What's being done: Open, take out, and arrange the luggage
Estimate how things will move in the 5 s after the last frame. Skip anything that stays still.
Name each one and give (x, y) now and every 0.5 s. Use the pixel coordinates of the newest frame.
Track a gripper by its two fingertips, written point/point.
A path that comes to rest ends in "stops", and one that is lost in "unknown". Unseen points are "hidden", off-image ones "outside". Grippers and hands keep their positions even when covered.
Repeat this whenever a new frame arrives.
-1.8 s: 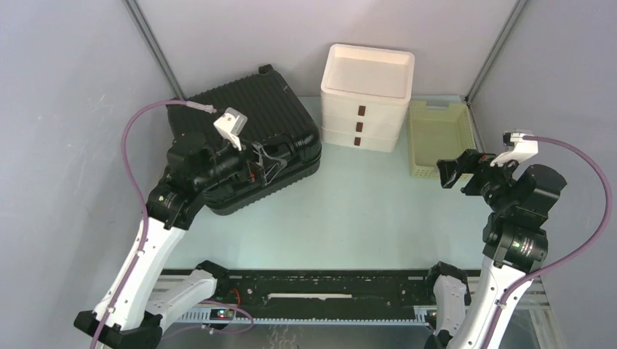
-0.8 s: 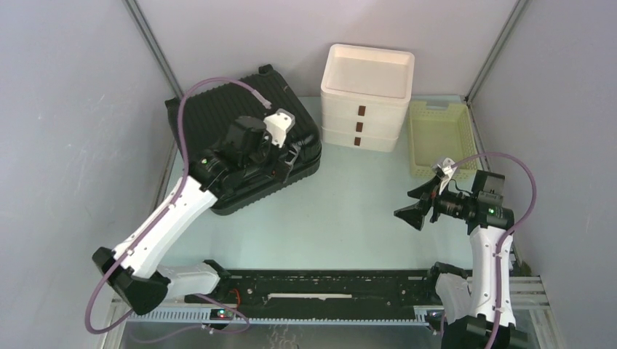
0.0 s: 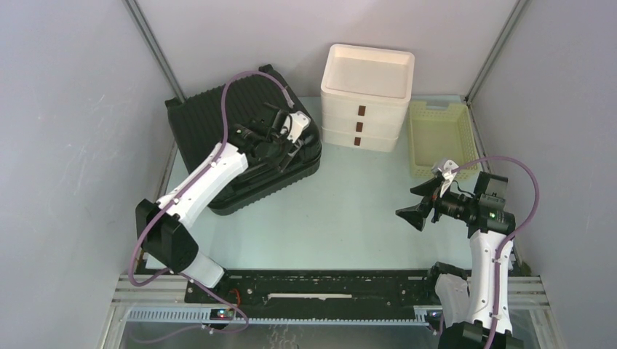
black ribbed suitcase: (245, 140) (242, 144) (254, 160) (267, 174) (278, 182) (279, 184) (279, 184) (279, 184) (277, 184) (269, 183) (261, 182)
robot's left gripper: (273, 154)/(286, 164) (283, 160)/(285, 162) (291, 183)/(293, 188) (305, 205)/(306, 211) (307, 220)/(308, 226) (302, 219)/(307, 235) (238, 166)/(265, 172) (195, 153)/(216, 137) (202, 158)/(222, 143) (198, 150)/(213, 140) (201, 138)/(214, 128)
robot's right gripper: (397, 210)/(410, 190) (397, 210)/(411, 190) (397, 211)/(410, 190) (397, 211)/(410, 190) (394, 213)/(406, 191) (391, 217)/(401, 194) (390, 219)/(400, 195) (381, 220)/(388, 196) (356, 210)/(357, 187) (339, 224)/(337, 204) (348, 222)/(342, 202)

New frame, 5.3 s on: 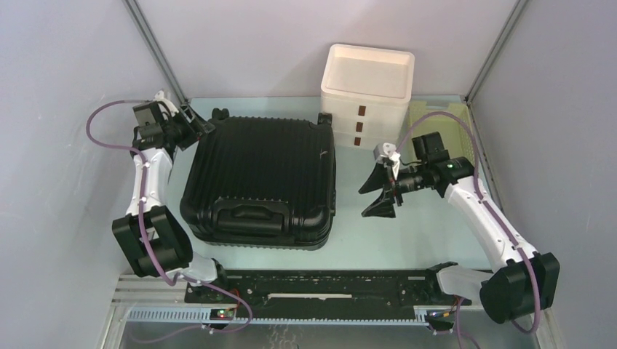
black ribbed suitcase: (261, 181) (261, 181) (261, 181) (261, 181) (261, 181) (262, 182) (263, 183) (264, 183) (270, 190) stops
robot's left gripper: (201, 137)/(215, 127) (190, 133)/(209, 123) (260, 109)/(285, 110) (307, 101)/(333, 108) (319, 110)/(339, 116) (322, 113)/(335, 117) (323, 113)/(335, 117) (334, 121)/(345, 126) (352, 141)/(362, 148) (356, 151)/(365, 160) (352, 149)/(367, 164)
robot's right gripper: (362, 213)/(359, 192) (374, 202)/(374, 181) (389, 190)/(394, 171) (396, 184)/(404, 167) stops

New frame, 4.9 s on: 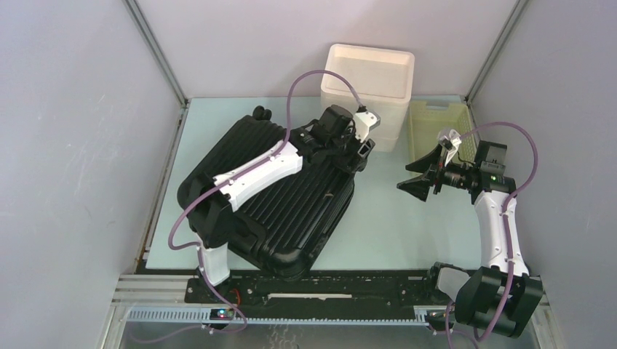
black ribbed suitcase: (269, 194) (269, 194) (269, 194) (269, 194) (270, 193) (273, 192) (277, 195) (279, 197) (279, 197) (280, 195) (286, 186)
robot's left gripper: (353, 152)/(366, 165) (348, 137)/(367, 154) (286, 152)/(313, 168) (217, 185)/(247, 182) (193, 200)/(219, 183) (206, 184)/(228, 167) (237, 158)/(259, 146) (210, 166)/(238, 159) (192, 213)/(217, 194) (207, 206)/(224, 190) (215, 185)/(231, 170)
robot's right gripper: (398, 184)/(406, 166) (398, 184)/(406, 167) (397, 186)/(404, 168) (369, 175)/(373, 154) (329, 156)/(338, 147) (327, 164)/(336, 157) (341, 184)/(348, 173) (368, 187)/(373, 168) (375, 193)/(379, 173) (377, 192)/(381, 173) (374, 176)/(374, 151)

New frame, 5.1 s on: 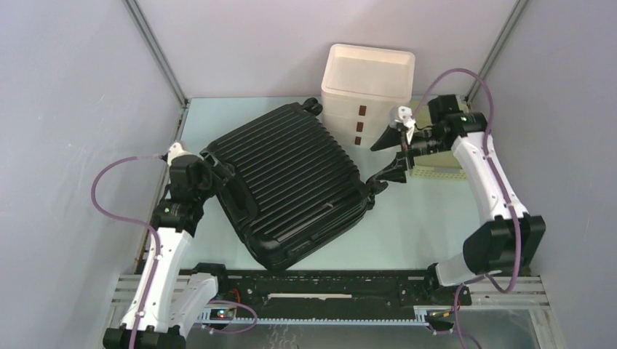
robot's left gripper: (215, 182)/(231, 167) (211, 167)/(227, 153) (209, 155)/(226, 141) (212, 154)/(235, 147) (259, 170)/(278, 182) (253, 174)/(274, 189) stops
robot's right gripper: (373, 177)/(371, 150) (366, 208)/(362, 185) (363, 205)/(362, 180) (382, 224)/(386, 197) (377, 216)/(378, 194) (369, 211)/(370, 193) (368, 205)/(371, 188) (364, 206)/(365, 193) (364, 200)/(366, 194) (361, 201)/(364, 196) (357, 203)/(360, 199)

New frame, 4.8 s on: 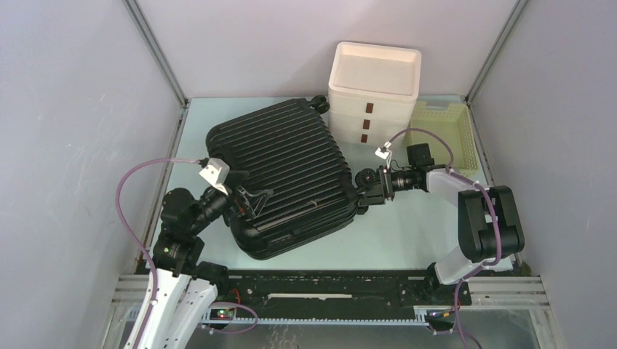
robot's left gripper: (250, 173)/(272, 189) (251, 173)/(273, 188) (251, 173)/(273, 189) (251, 173)/(273, 189) (254, 173)/(275, 190) (290, 182)/(305, 212) (319, 185)/(325, 217) (322, 183)/(328, 212) (325, 173)/(335, 200) (302, 165)/(326, 186) (301, 199)/(315, 212)
robot's right gripper: (358, 202)/(360, 198) (356, 203)/(358, 200) (357, 205)/(358, 203) (358, 206)/(358, 206) (360, 206)/(360, 206) (363, 212)/(363, 212) (362, 213)/(362, 213) (359, 217)/(359, 217) (351, 217)/(351, 217) (351, 221)/(355, 220) (375, 202)/(379, 194)

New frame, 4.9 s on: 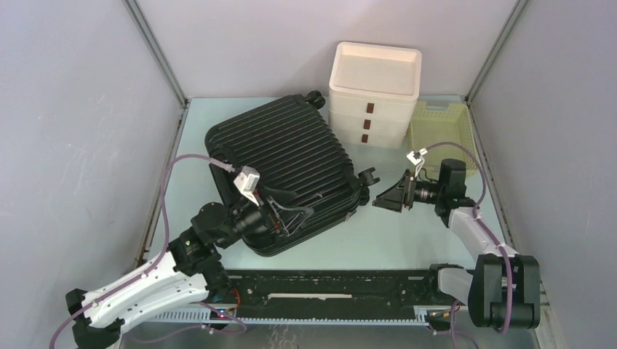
black ribbed suitcase: (282, 174) (282, 174) (282, 174) (282, 174) (282, 174) (282, 174) (282, 174) (283, 172) (283, 166) (280, 155) (278, 149)
robot's left gripper: (298, 195)/(314, 209) (323, 228)/(343, 240) (334, 235)/(355, 241) (350, 226)/(369, 228) (350, 227)/(371, 243) (302, 185)/(325, 208) (282, 195)/(301, 222) (284, 192)/(301, 219) (278, 185)/(297, 211) (268, 169)/(289, 188) (267, 187)/(287, 202)
robot's right gripper: (372, 202)/(376, 197) (389, 204)/(396, 184) (390, 206)/(398, 186) (390, 207)/(399, 186) (392, 207)/(401, 183) (374, 201)/(373, 172) (363, 195)/(360, 168) (359, 199)/(356, 176) (351, 194)/(352, 174) (340, 183)/(344, 164) (332, 185)/(341, 166)

